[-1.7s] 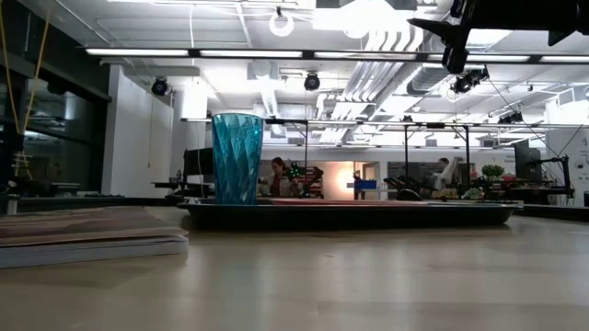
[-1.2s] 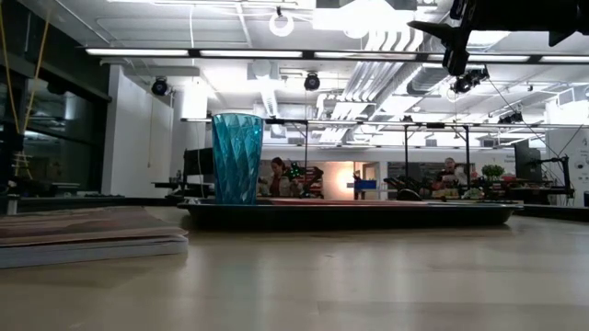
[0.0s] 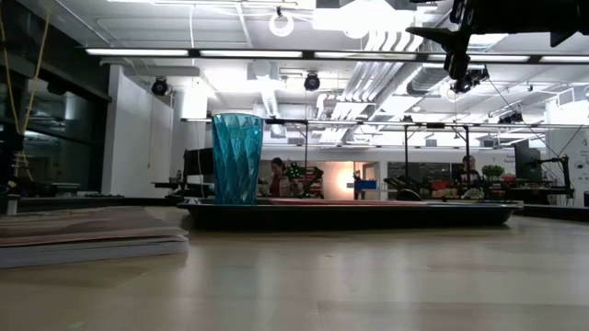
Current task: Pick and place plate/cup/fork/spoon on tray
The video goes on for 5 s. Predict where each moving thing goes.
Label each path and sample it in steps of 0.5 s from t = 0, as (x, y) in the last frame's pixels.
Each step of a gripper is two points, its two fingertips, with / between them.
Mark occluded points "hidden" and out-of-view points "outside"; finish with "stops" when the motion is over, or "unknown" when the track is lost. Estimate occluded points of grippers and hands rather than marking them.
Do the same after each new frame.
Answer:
robot's left gripper: outside outside outside outside outside outside outside outside outside (204, 24)/(204, 24) outside
robot's right gripper: (410, 5)/(406, 30) (410, 7)/(407, 32) (410, 10)/(407, 35) (410, 10)/(407, 35) (409, 13)/(407, 38) (409, 15)/(407, 39) (408, 17)/(406, 41) (408, 18)/(407, 42) (408, 18)/(407, 42) outside/(392, 24) outside

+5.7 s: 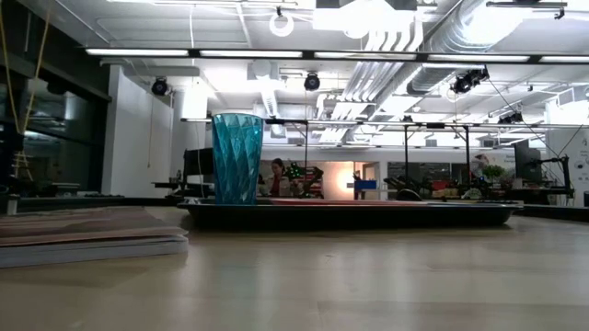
robot's left gripper: outside outside outside outside outside outside (309, 9)/(309, 9) (292, 31)/(292, 31) (292, 36)/(292, 36) (291, 36)/(291, 36) (289, 17)/(289, 17)
robot's right gripper: outside outside outside outside outside outside outside outside outside outside (548, 89)/(548, 90)

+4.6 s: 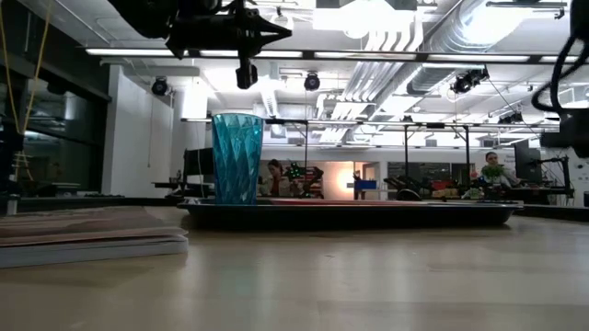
robot's left gripper: (290, 34)/(290, 34) (291, 13)/(291, 13) outside outside outside outside outside outside outside outside outside
robot's right gripper: outside (488, 45)/(488, 46) outside outside outside outside outside outside outside outside outside

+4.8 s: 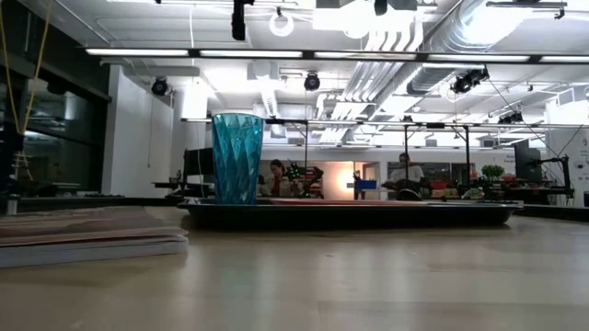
black spoon: hidden hidden hidden hidden hidden hidden (431, 138) (404, 169) (392, 174) (407, 165) (454, 150)
pink plate: (348, 203) (348, 203) (348, 203) (348, 203) (348, 203) (348, 203) (348, 203) (346, 203) (340, 203) (332, 203) (332, 203)
robot's right gripper: outside outside outside outside outside (412, 16)/(412, 16) (422, 116)/(422, 116) (404, 131)/(404, 131) (388, 137)/(388, 137) (395, 124)/(395, 124) (405, 129)/(405, 129)

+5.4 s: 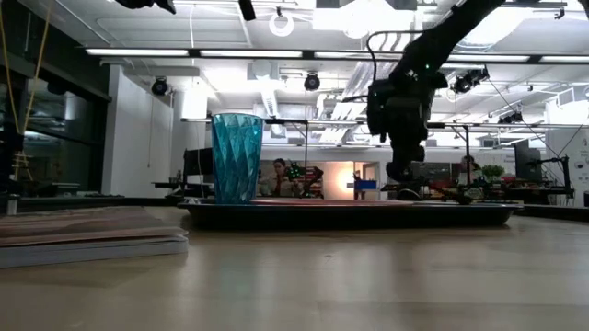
black spoon: (434, 188) (431, 194) (429, 200) stops
robot's left gripper: outside outside outside outside outside outside outside outside (174, 29)/(174, 29) (169, 38)/(169, 38) (170, 40)/(170, 40)
robot's right gripper: (396, 171)/(396, 171) (389, 189)/(389, 189) (382, 192)/(382, 192) (382, 194)/(383, 194) (384, 200)/(388, 202) (382, 142)/(388, 146) (362, 90)/(362, 91) (341, 46)/(341, 46) (355, 16)/(355, 16) outside (468, 8)/(468, 8)

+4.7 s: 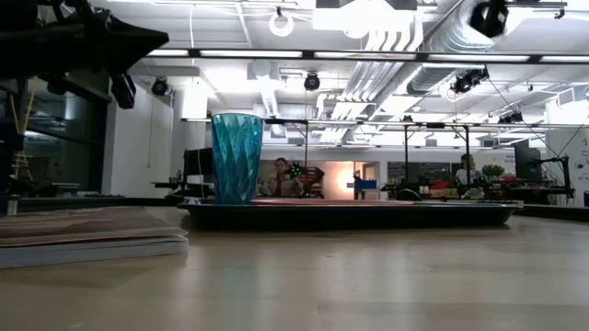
robot's left gripper: (169, 38)/(169, 38) (170, 42)/(170, 42) (172, 50)/(172, 50) (172, 50)/(172, 50) (162, 62)/(162, 62) (142, 65)/(142, 65) stops
robot's right gripper: outside (488, 3)/(488, 3) (473, 47)/(473, 47) (481, 78)/(481, 78) stops

